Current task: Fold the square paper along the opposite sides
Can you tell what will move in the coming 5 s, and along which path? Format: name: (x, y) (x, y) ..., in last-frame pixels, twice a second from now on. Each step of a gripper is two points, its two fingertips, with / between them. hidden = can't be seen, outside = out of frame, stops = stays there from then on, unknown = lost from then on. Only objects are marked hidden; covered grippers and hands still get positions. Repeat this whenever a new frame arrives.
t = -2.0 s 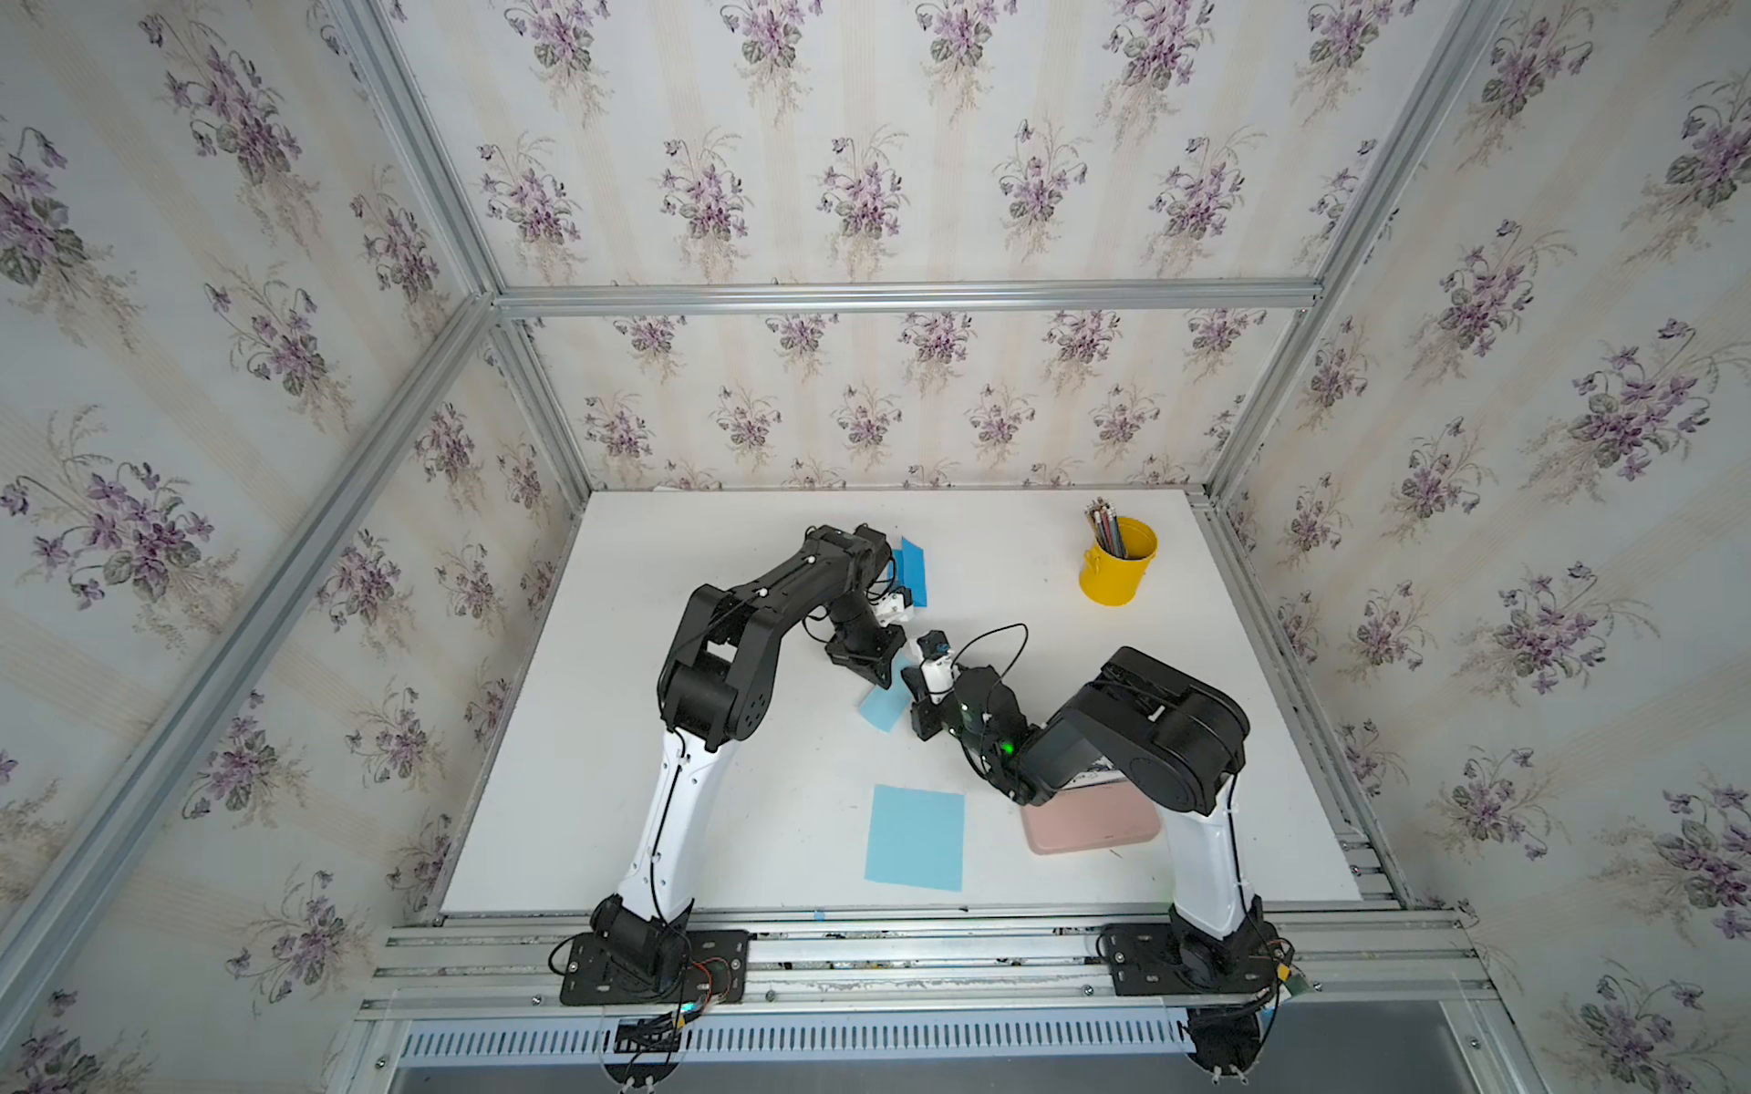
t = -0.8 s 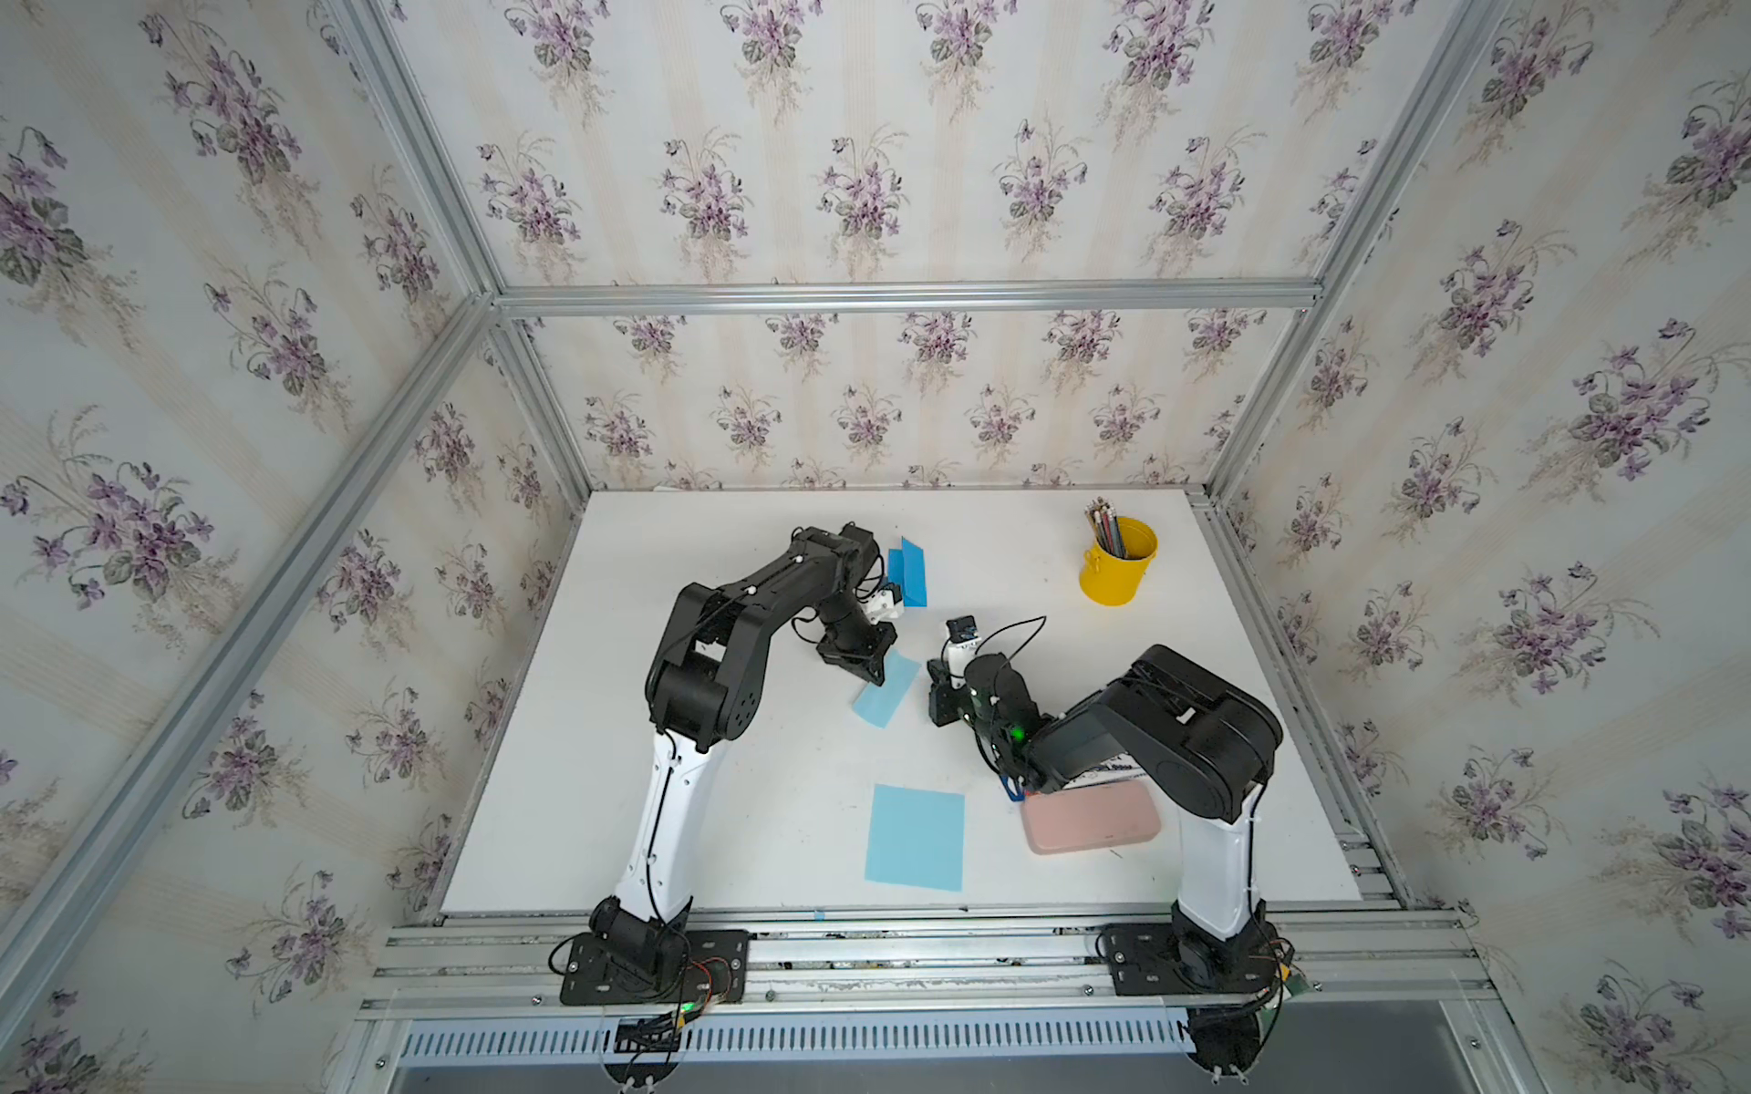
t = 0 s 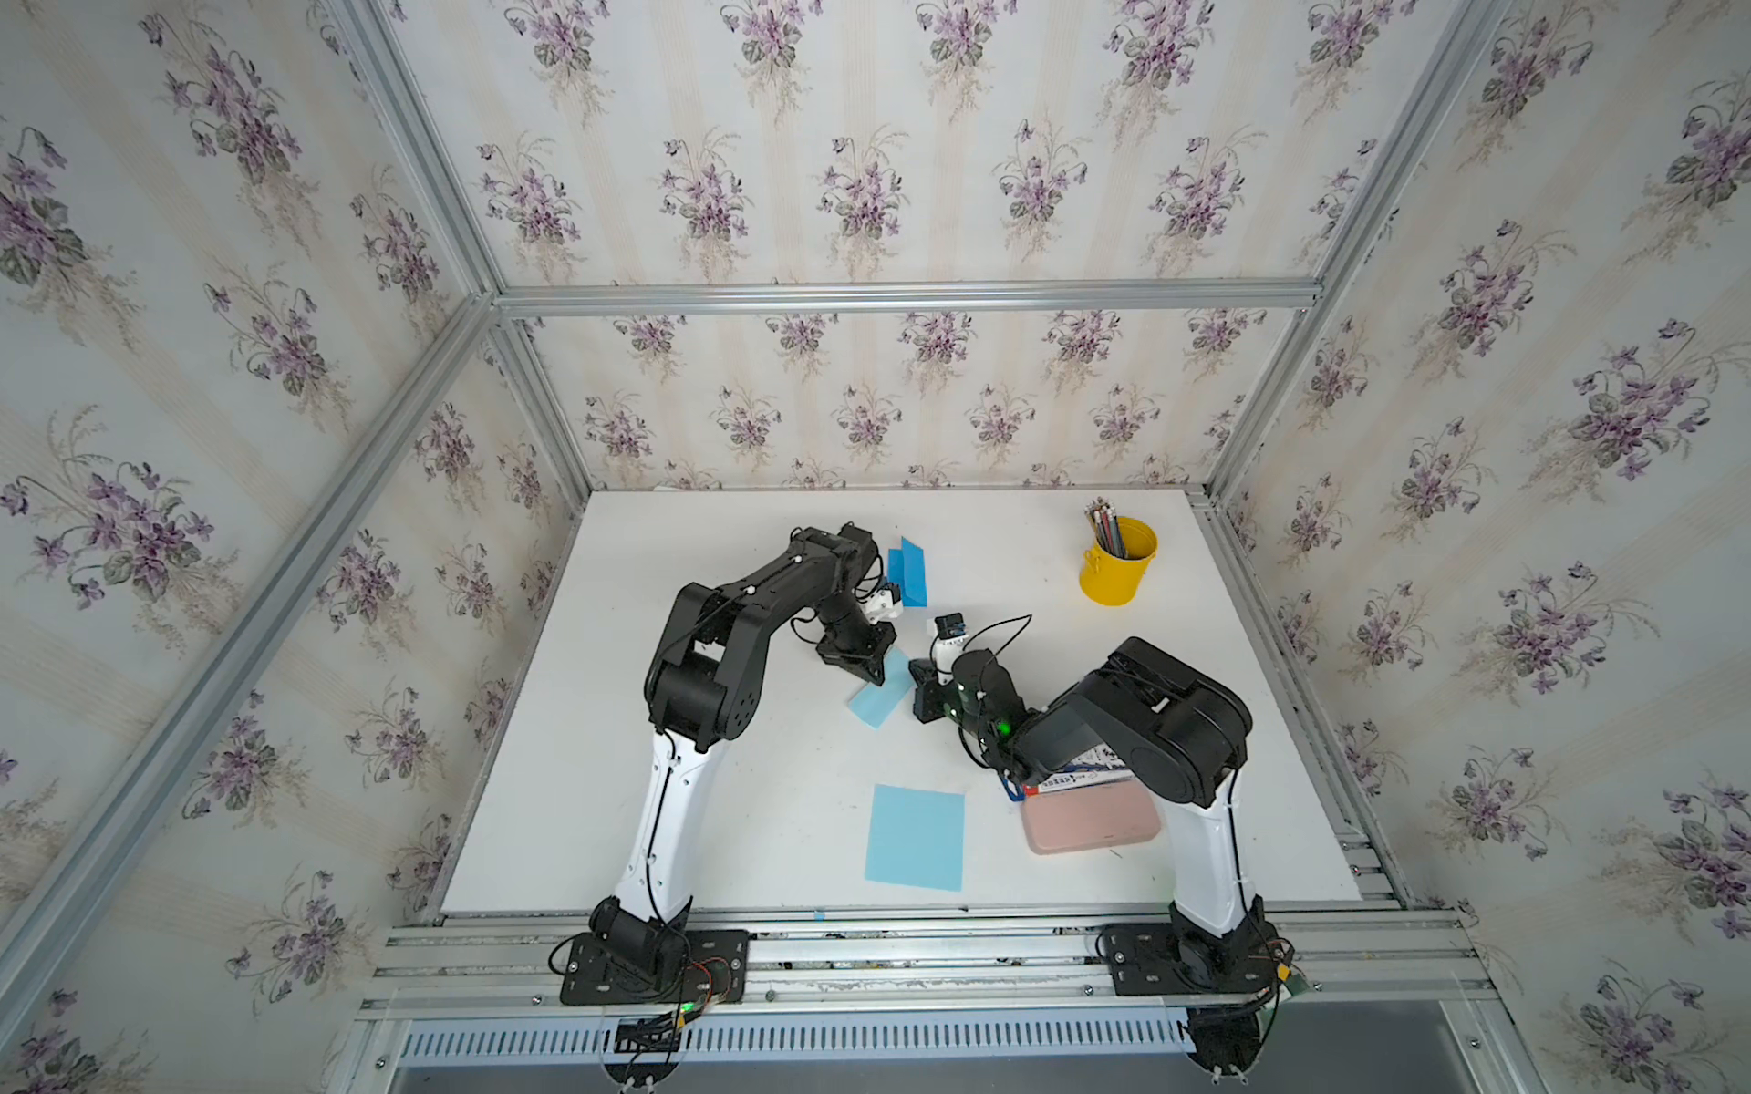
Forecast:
robot's right gripper: (913, 666)/(914, 665) (929, 658)/(930, 658) (891, 676)/(892, 676) (912, 689)/(913, 688) (875, 683)/(875, 682) (882, 708)/(883, 707) (870, 693)/(871, 693) (866, 707)/(867, 706) (890, 678)/(891, 678) (873, 654)/(874, 653) (884, 655)/(885, 655)

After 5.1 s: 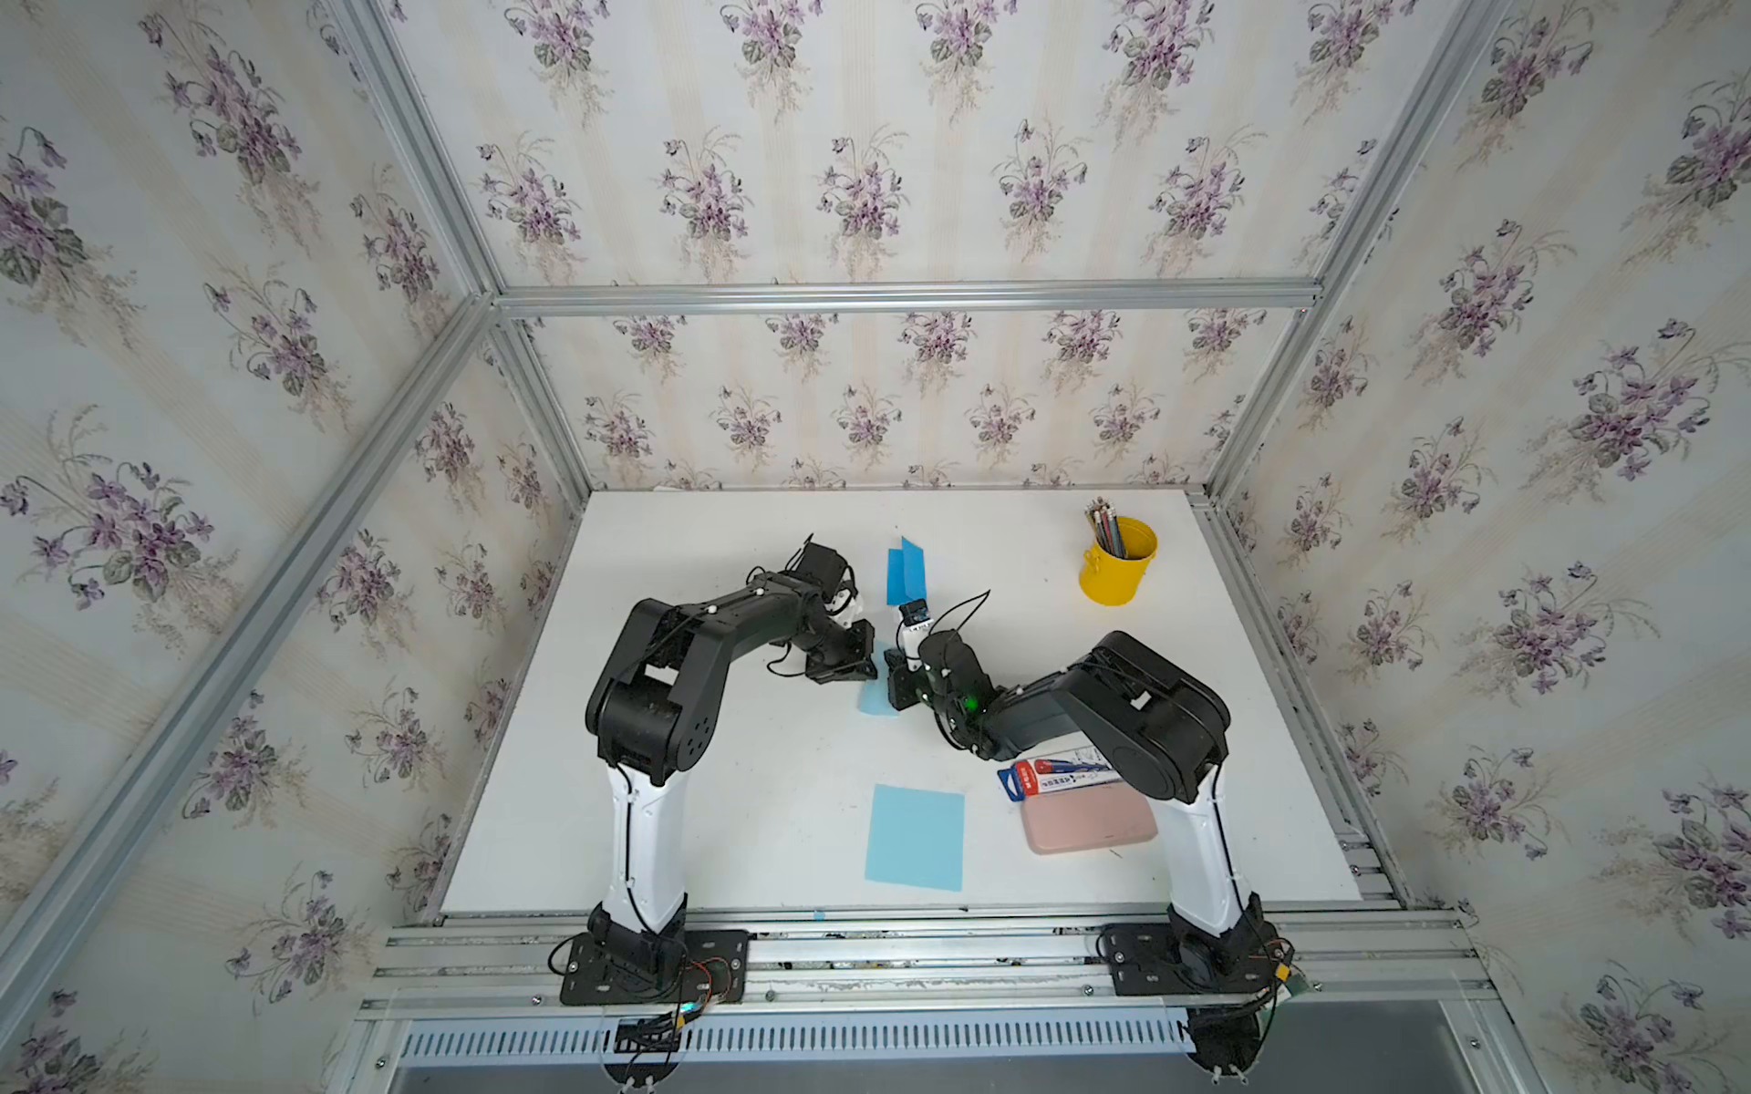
robot's right gripper: (888, 654)/(888, 654) (904, 642)/(905, 642) (892, 633)/(893, 633) (891, 643)/(892, 643) (900, 634)/(901, 634) (888, 671)/(889, 671) (911, 682)/(912, 682) (880, 690)/(881, 689) (905, 715)/(906, 714) (879, 693)/(879, 692) (913, 714)/(913, 714)

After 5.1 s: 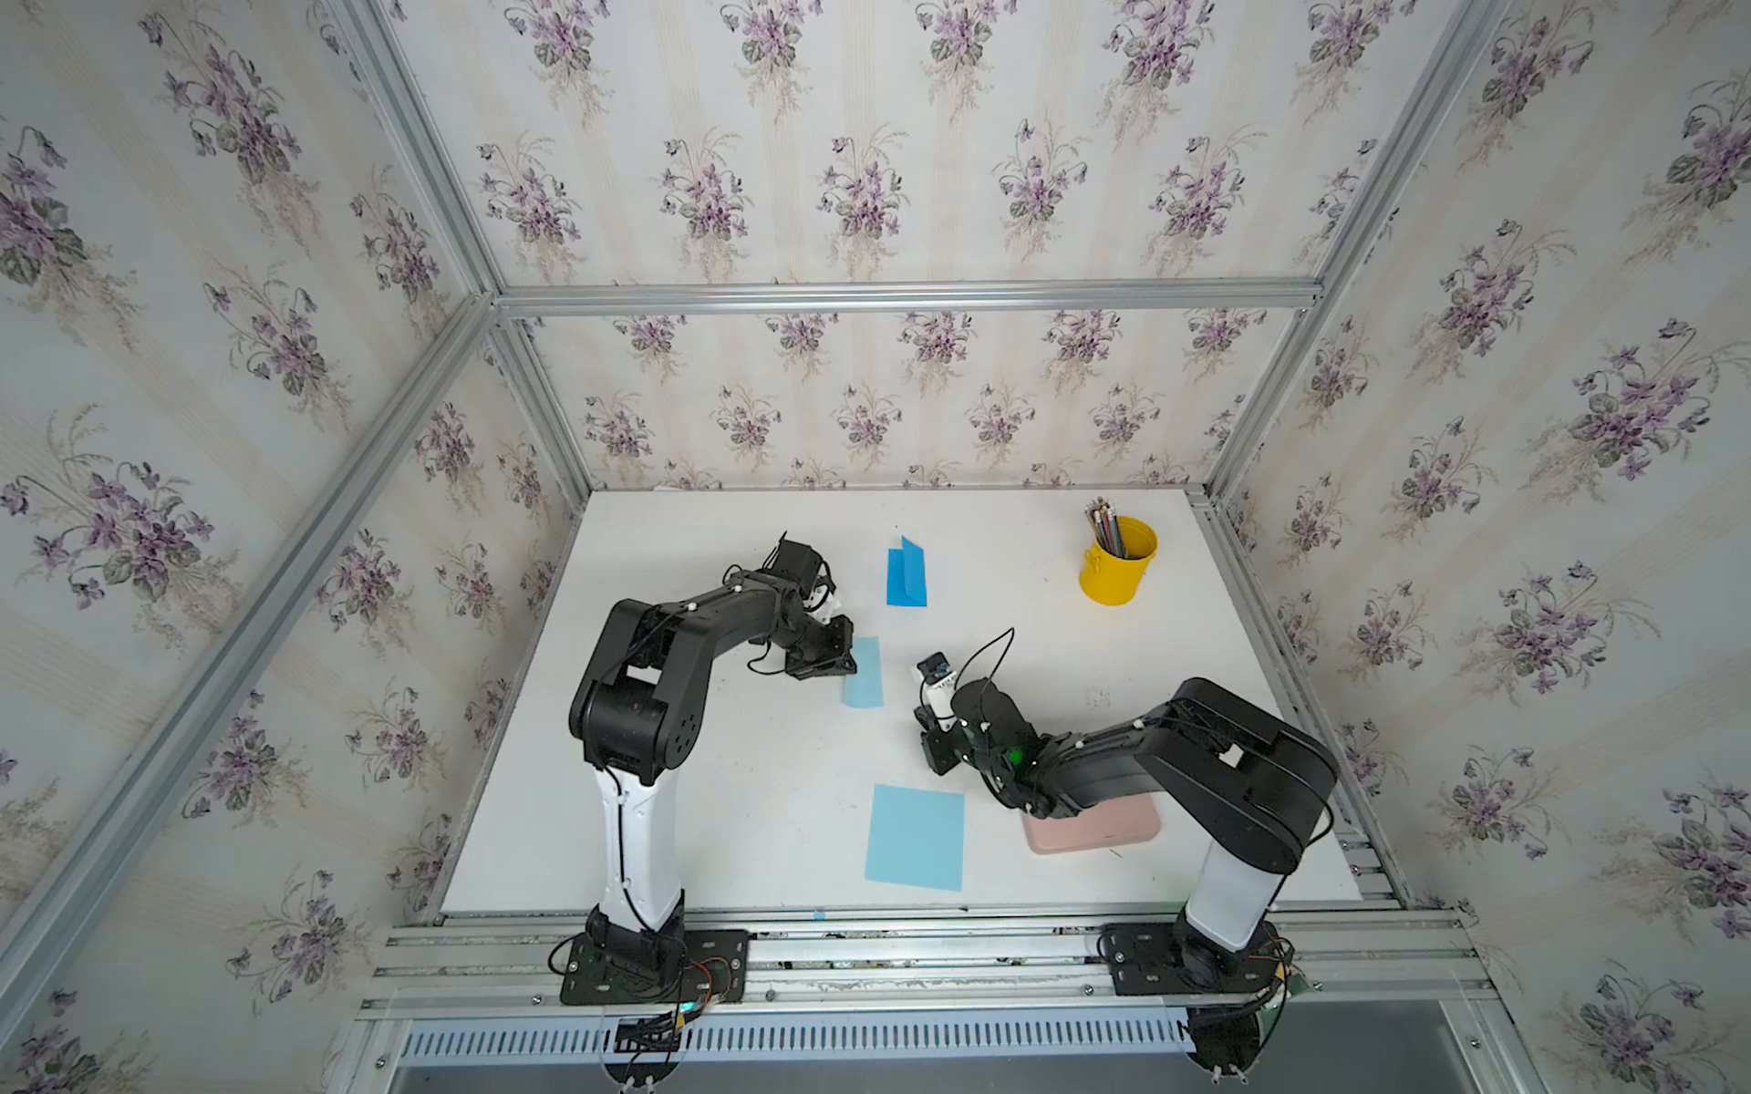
light blue folded paper: (862, 673) (851, 627) (843, 589) stops
light blue square paper: (916, 837) (916, 837) (916, 837) (916, 837) (916, 837) (916, 837) (916, 837) (916, 835) (916, 828) (908, 758) (906, 741)
robot's left gripper: (852, 670)/(853, 670) (835, 603)/(836, 603) (837, 584)/(839, 584) (831, 578)/(847, 575) (821, 549)/(846, 544) (832, 576)/(858, 573) (811, 641)/(860, 641) (793, 655)/(854, 657) (799, 676)/(860, 676) (809, 710)/(867, 706) (847, 710)/(904, 707)
robot's right gripper: (918, 712)/(919, 712) (917, 689)/(918, 688) (920, 694)/(921, 693) (915, 688)/(915, 688) (908, 684)/(916, 680) (924, 708)/(939, 698) (934, 844)/(974, 807) (938, 819)/(989, 784) (930, 835)/(963, 806) (919, 741)/(952, 723) (931, 756)/(968, 744)

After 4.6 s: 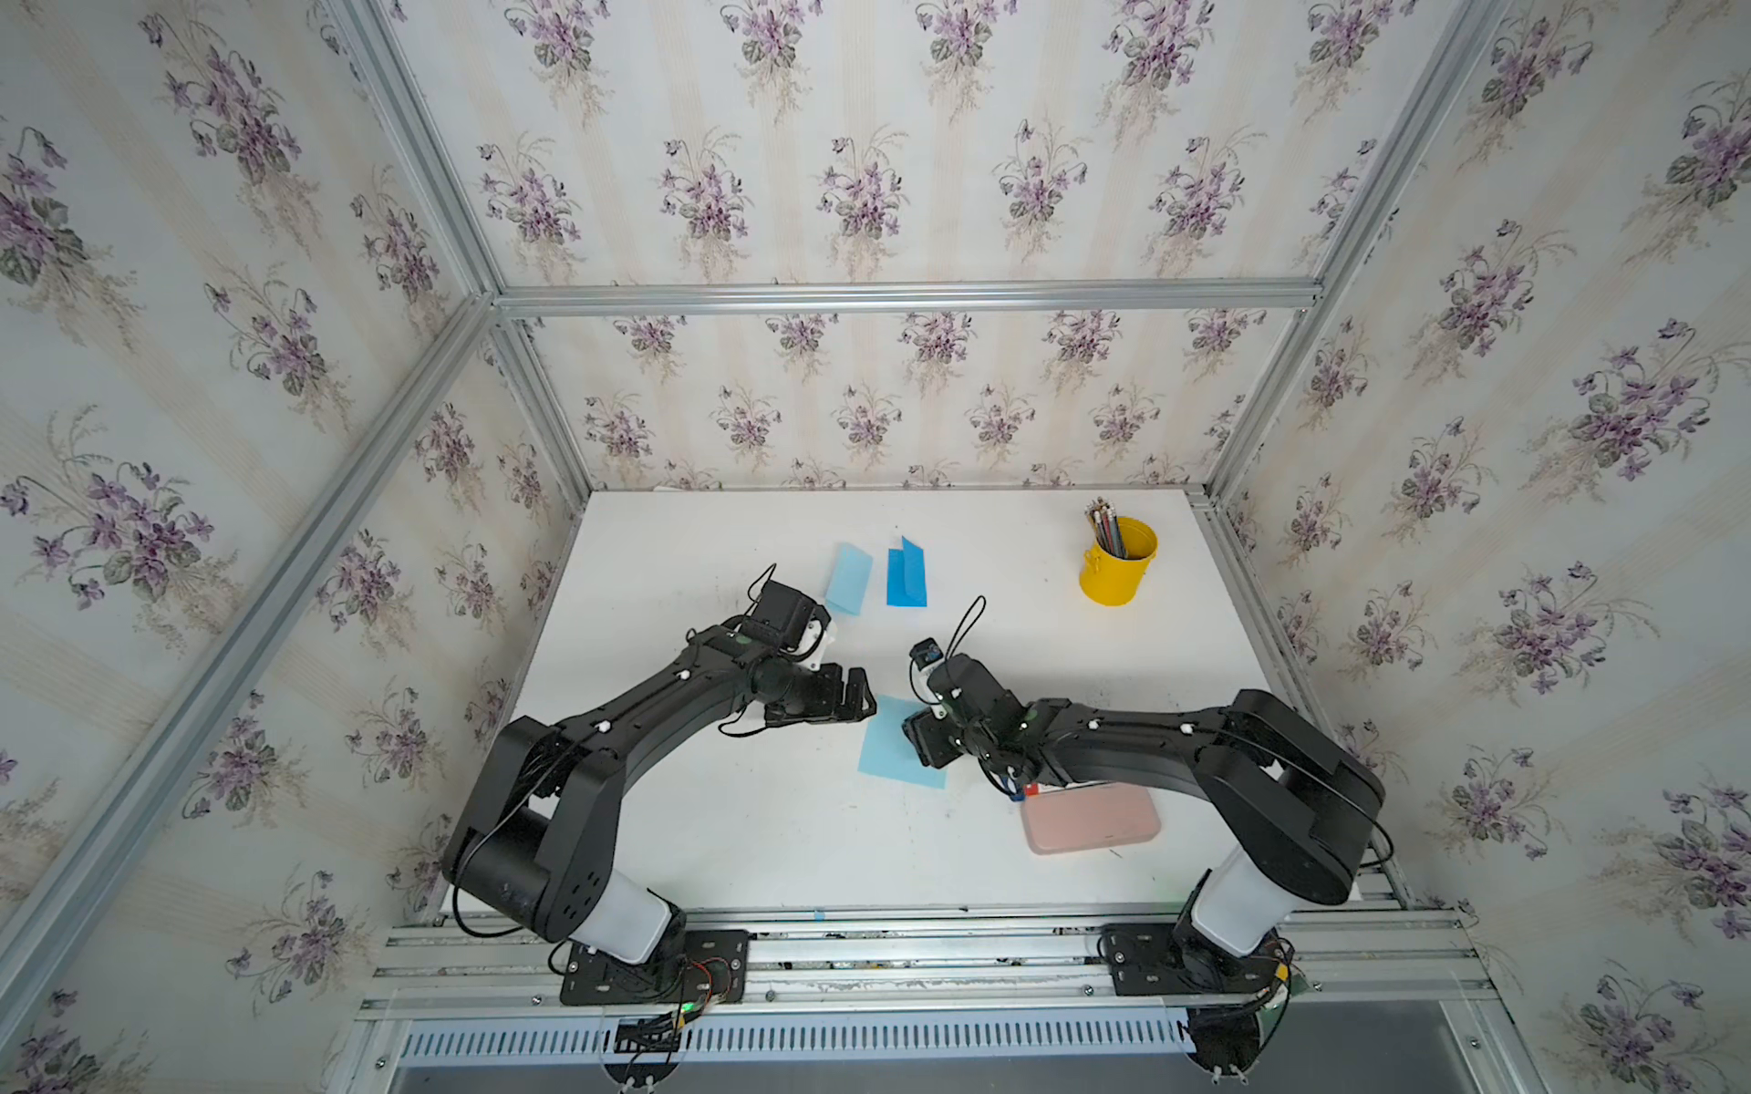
light blue square paper: (906, 741) (906, 741) (900, 737) (902, 717) (906, 676) (917, 634) (921, 630) (929, 601) (921, 591) stops
robot's left gripper: (816, 715)/(874, 710) (851, 714)/(907, 711) (876, 719)/(924, 716) (880, 722)/(904, 721) (897, 657)/(913, 656) (907, 621)/(922, 619) (903, 623)/(920, 620) (854, 576)/(878, 573) (875, 596)/(886, 590) (879, 582)/(882, 580) (878, 580)/(879, 580)
robot's right gripper: (907, 728)/(940, 709) (933, 773)/(971, 762) (889, 763)/(918, 749) (898, 764)/(927, 749) (932, 682)/(958, 677) (931, 635)/(936, 641) (932, 629)/(932, 630) (942, 597)/(942, 597) (945, 586)/(945, 586) (947, 576)/(947, 576) (952, 573)/(952, 573)

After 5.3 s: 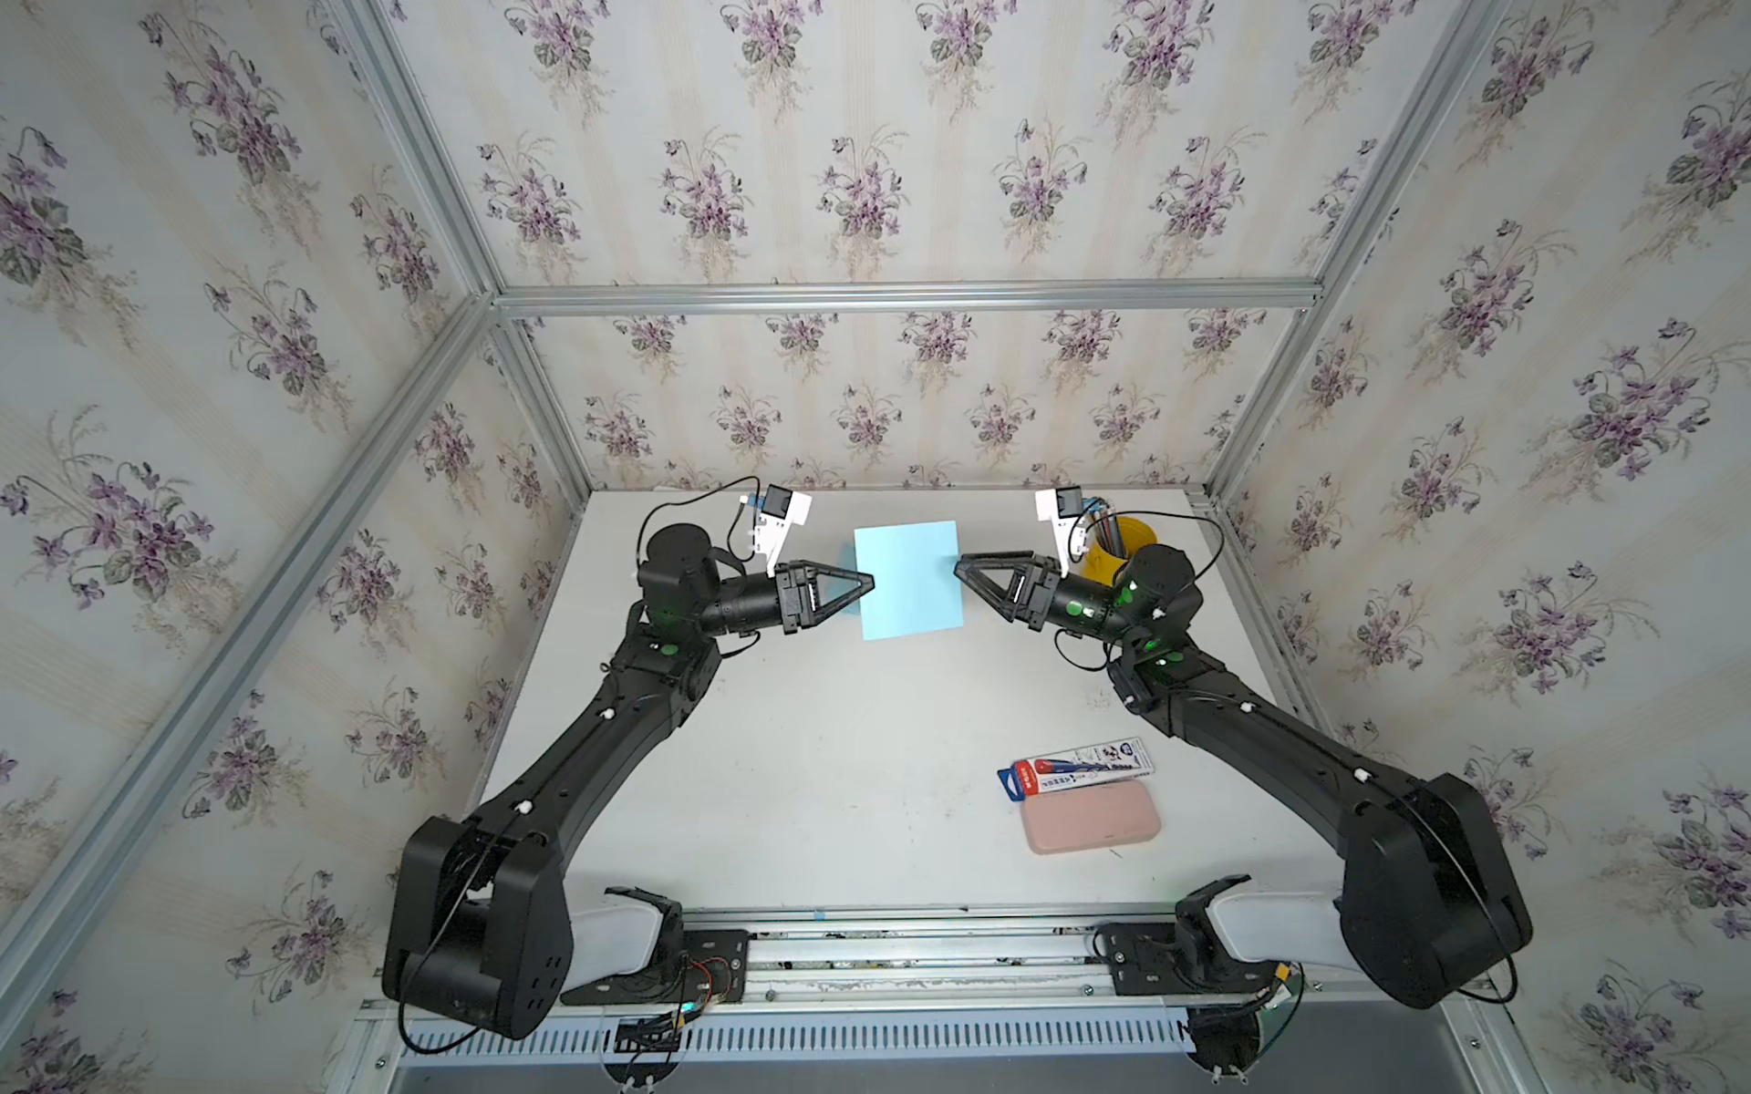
robot's right gripper: (957, 567)/(962, 560) (979, 561)/(1010, 539) (950, 579)/(949, 572) (961, 578)/(953, 569) (910, 587)/(907, 579) (904, 590)/(910, 574) (913, 627)/(918, 586) (903, 611)/(901, 585) stops

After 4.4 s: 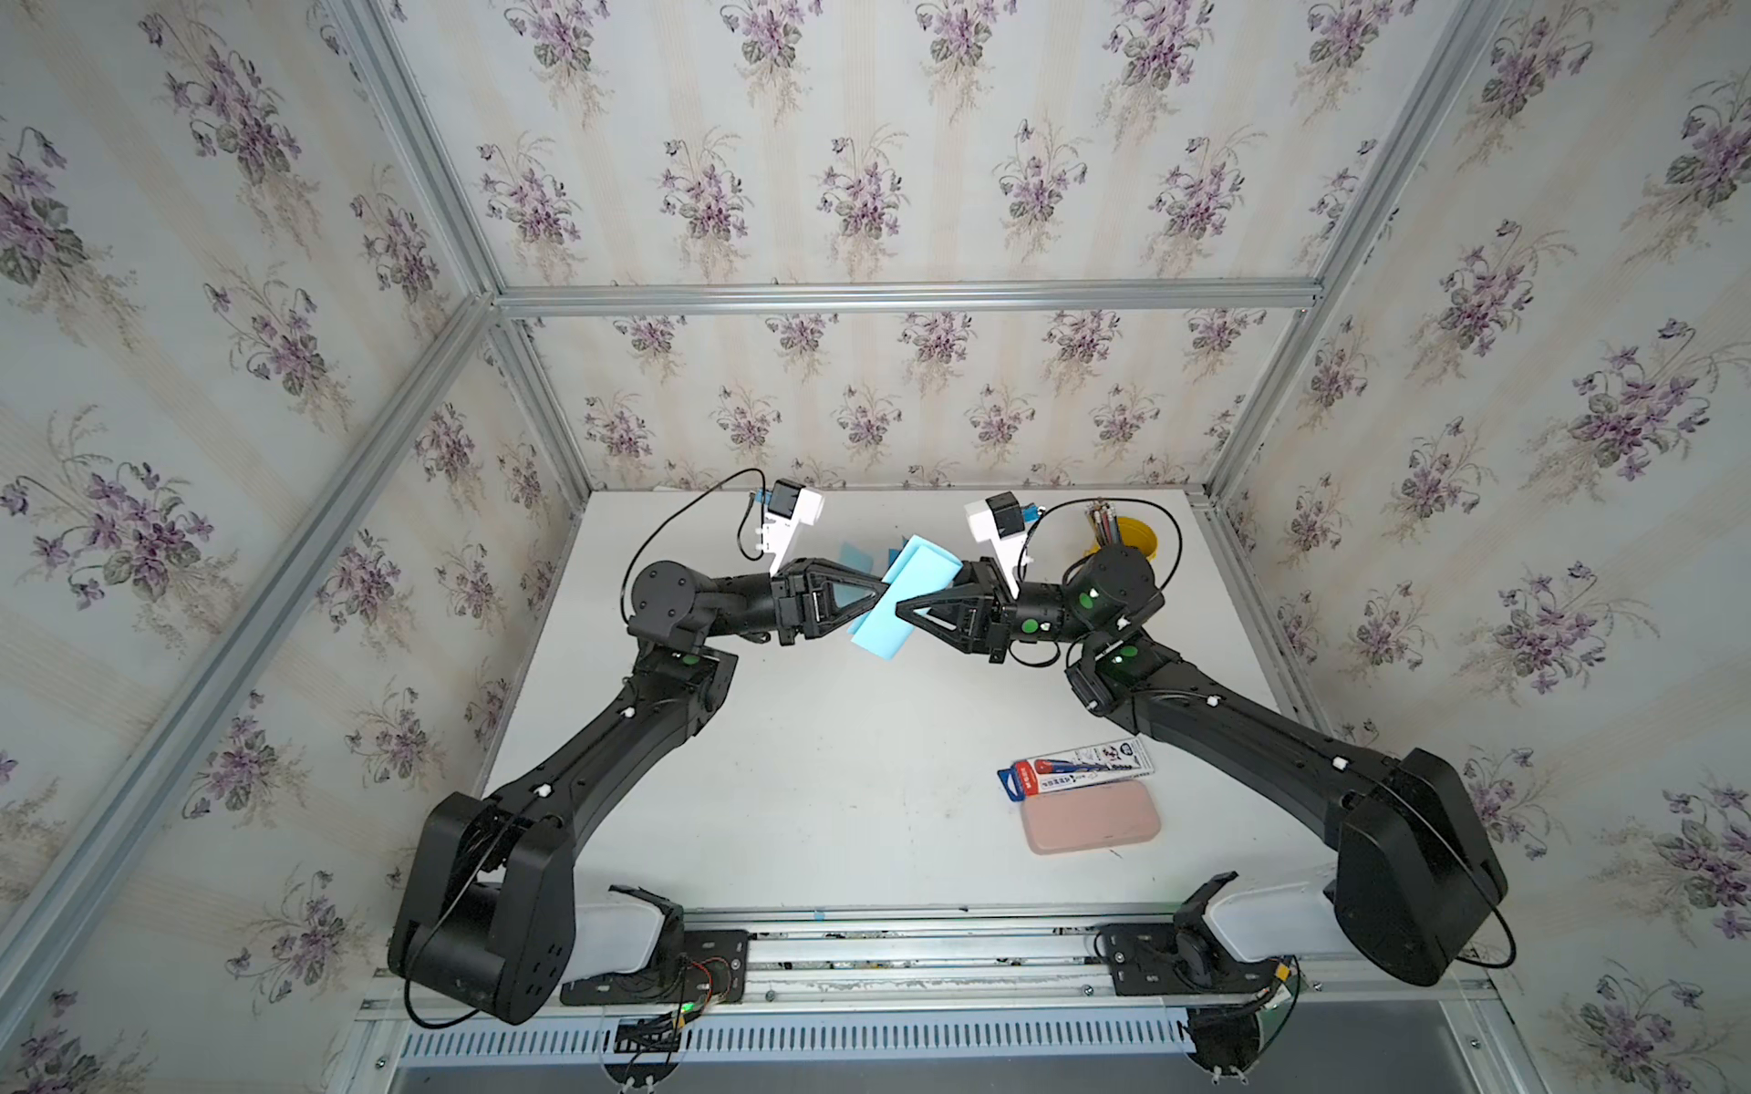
light blue square paper: (906, 596) (906, 596) (906, 596) (906, 596) (904, 597) (891, 619) (857, 703) (855, 726) stops
robot's left gripper: (890, 589)/(889, 592) (894, 594)/(892, 599) (895, 591)/(893, 597) (900, 597)/(898, 602) (898, 602)/(898, 603) (888, 616)/(889, 616) (853, 708)/(854, 708) (848, 723)/(849, 723) stops
robot's right gripper: (898, 606)/(896, 593) (900, 599)/(898, 590) (898, 599)/(897, 592) (897, 602)/(896, 596) (898, 607)/(897, 601) (936, 611)/(940, 596) (920, 692)/(922, 690) (898, 702)/(898, 701) (871, 714)/(872, 713) (862, 730)/(863, 730) (863, 732)/(864, 731)

